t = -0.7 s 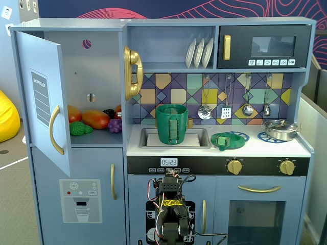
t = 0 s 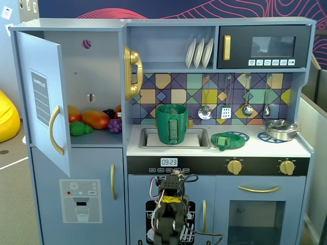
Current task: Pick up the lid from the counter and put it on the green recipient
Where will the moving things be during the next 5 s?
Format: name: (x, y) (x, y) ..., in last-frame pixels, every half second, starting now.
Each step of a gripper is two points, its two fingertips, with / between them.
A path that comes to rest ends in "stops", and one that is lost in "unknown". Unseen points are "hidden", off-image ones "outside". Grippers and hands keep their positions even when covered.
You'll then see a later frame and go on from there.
green lid: (228, 141) (228, 141) (228, 141) (228, 141) (228, 141) (228, 134) (228, 127) (222, 119) (193, 110) (171, 104) (171, 107)
black robot gripper: (175, 176)/(179, 176) (191, 162)/(199, 164) (206, 149)/(220, 151) (214, 142)/(228, 145) (218, 140)/(229, 142) (218, 133)/(229, 135) (218, 126)/(229, 128) (213, 119)/(223, 121) (188, 110)/(199, 111) (168, 104)/(179, 104) (167, 107)/(179, 107)

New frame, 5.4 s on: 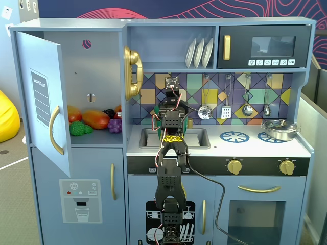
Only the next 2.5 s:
black robot gripper: (164, 106)/(181, 106) (164, 108)/(180, 108) (169, 143)/(179, 143) (173, 168)/(176, 168) (172, 173)/(175, 173) (172, 177)/(175, 177)

